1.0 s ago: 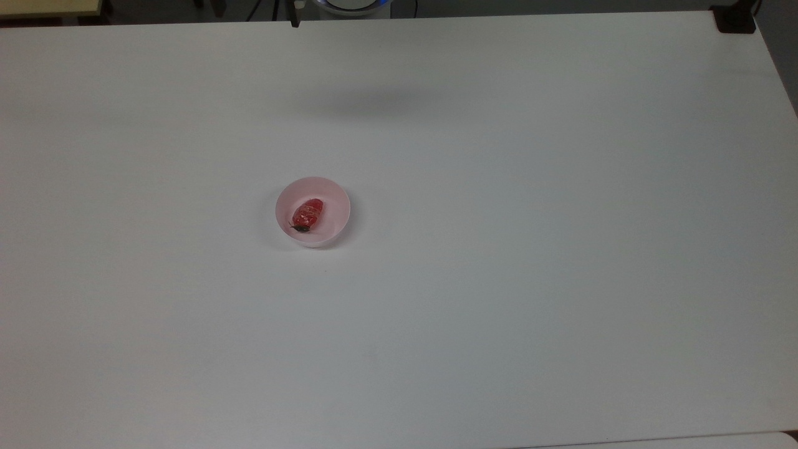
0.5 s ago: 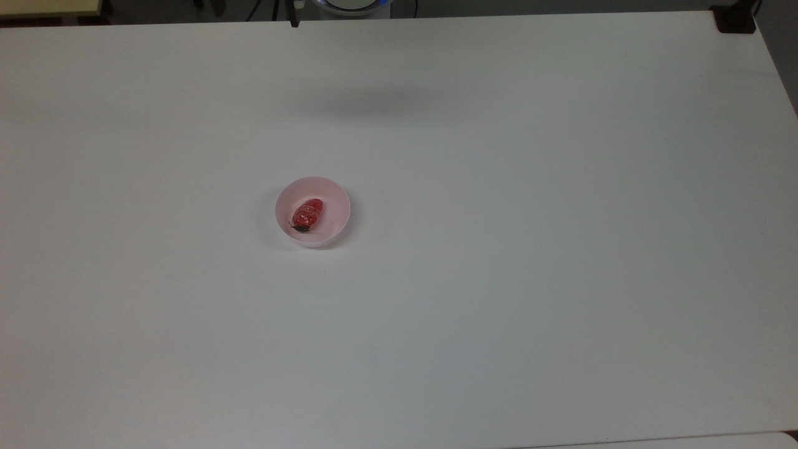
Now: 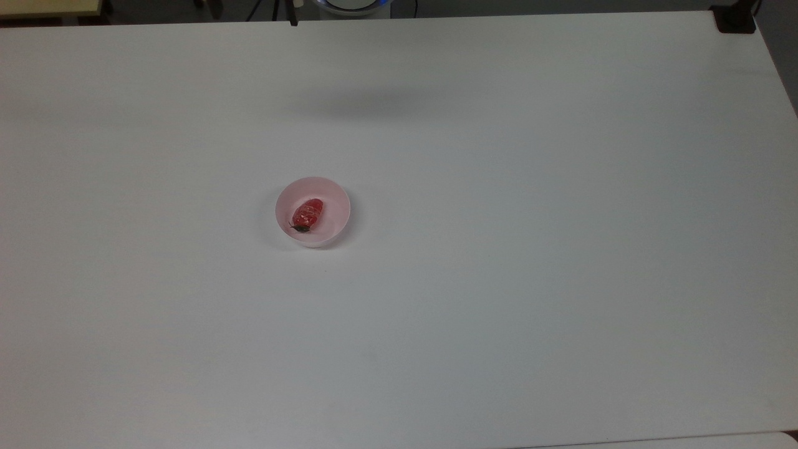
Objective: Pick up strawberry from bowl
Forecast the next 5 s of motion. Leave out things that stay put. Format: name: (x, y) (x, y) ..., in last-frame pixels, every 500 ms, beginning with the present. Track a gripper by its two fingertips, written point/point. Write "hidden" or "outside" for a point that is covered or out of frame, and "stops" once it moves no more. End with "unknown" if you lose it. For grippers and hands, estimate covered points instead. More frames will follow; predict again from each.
red strawberry: (307, 216) (307, 216) (307, 216) (307, 216) (307, 216) (307, 217) (304, 215) (291, 196) (199, 184) (143, 212) (143, 226)
gripper: (222, 16)/(291, 20) (213, 88)/(280, 86) (248, 172)/(295, 175) (301, 217)/(334, 220) (295, 217)/(332, 222) (300, 223)/(330, 227) (300, 223)/(323, 226) (287, 203)/(311, 206) (196, 187)/(221, 189) (136, 219)/(161, 221) (132, 231)/(161, 234)

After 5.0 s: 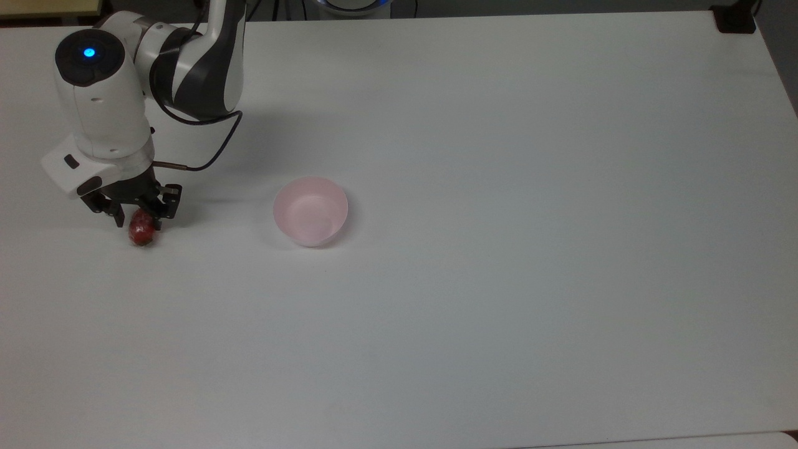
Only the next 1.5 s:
gripper: (131, 231)/(161, 234) (94, 212)/(153, 226) (145, 69)/(209, 85) (230, 1)/(296, 13)

